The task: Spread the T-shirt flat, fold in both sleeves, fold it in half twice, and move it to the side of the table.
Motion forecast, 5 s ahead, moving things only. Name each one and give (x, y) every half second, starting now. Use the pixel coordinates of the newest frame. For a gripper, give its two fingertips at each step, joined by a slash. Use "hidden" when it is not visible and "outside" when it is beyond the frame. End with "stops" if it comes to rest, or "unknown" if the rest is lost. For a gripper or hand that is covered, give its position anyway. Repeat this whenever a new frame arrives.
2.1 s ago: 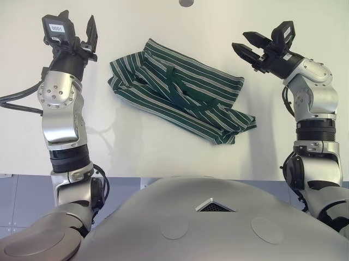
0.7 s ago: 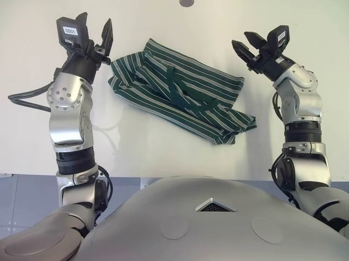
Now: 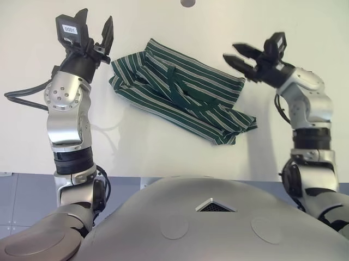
green striped T-shirt: (182, 92) (182, 92) (182, 92) (182, 92) (182, 92) (181, 83) (174, 53) (169, 34) (173, 47) (173, 58) (178, 73)
left gripper: (87, 9)/(111, 16) (89, 16)/(114, 24) (102, 21)/(123, 31) (132, 37)/(142, 49) (141, 52)/(147, 59) (127, 36)/(128, 39) (95, 4)/(97, 8) outside outside outside (136, 94)/(139, 116)
right gripper: (232, 45)/(223, 55) (242, 120)/(238, 134) (235, 122)/(235, 125) (236, 108)/(236, 110) (231, 110)/(231, 113) (244, 87)/(244, 90) (266, 52)/(265, 56) outside outside outside (212, 113)/(215, 127)

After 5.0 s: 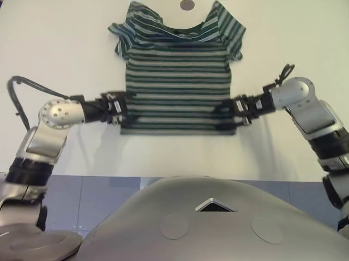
green striped T-shirt: (178, 73) (189, 95) (193, 102) (193, 102) (196, 103) (196, 103) (196, 104) (195, 106) (195, 106) (195, 106) (194, 99)
left gripper: (136, 94)/(139, 116) (124, 91)/(133, 100) (103, 64)/(116, 63) (114, 64)/(118, 65) (149, 47)/(151, 49) (154, 44)/(164, 50) (138, 76)/(149, 90) (135, 119)/(140, 145) (144, 156)/(139, 178) (150, 163)/(146, 177) (146, 148)/(146, 150)
right gripper: (212, 113)/(215, 127) (223, 101)/(224, 116) (227, 67)/(221, 81) (234, 48)/(225, 60) (274, 40)/(261, 40) (261, 52)/(256, 54) (240, 37)/(236, 42) (238, 69)/(228, 78) (269, 163)/(261, 149) (253, 157)/(250, 150) (246, 134)/(245, 132)

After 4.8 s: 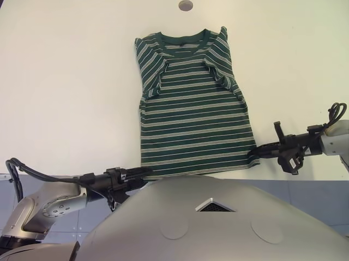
green striped T-shirt: (195, 106) (192, 90) (190, 73) (187, 57) (210, 67) (215, 71) (201, 84) (193, 92) (191, 92) (189, 93) (188, 91)
left gripper: (153, 170)/(152, 173) (136, 113)/(137, 115) (118, 57)/(123, 58) (100, 0)/(108, 0) (80, 16)/(95, 18) (83, 24)/(101, 30) (112, 46)/(128, 56) (136, 74)/(147, 87) (156, 105)/(160, 117) (176, 136)/(173, 148) (166, 119)/(165, 128)
right gripper: (249, 155)/(248, 152) (243, 103)/(239, 101) (237, 52)/(231, 51) (231, 0)/(222, 0) (234, 68)/(231, 59) (218, 68)/(217, 58) (188, 74)/(188, 59) (193, 93)/(192, 76) (219, 110)/(216, 96) (246, 127)/(240, 115) (242, 109)/(238, 104)

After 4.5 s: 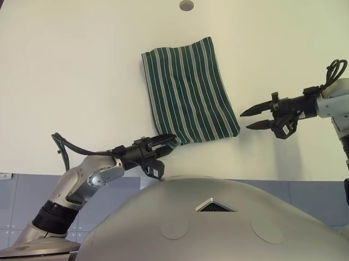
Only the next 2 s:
green striped T-shirt: (189, 93) (188, 91) (186, 89) (183, 80) (181, 74)
left gripper: (176, 136)/(173, 148) (166, 119)/(165, 128) (157, 103)/(157, 108) (149, 72)/(152, 78) (153, 61)/(159, 71)
right gripper: (246, 127)/(240, 115) (242, 109)/(238, 104) (237, 91)/(237, 92) (225, 61)/(224, 66) (226, 31)/(219, 40)

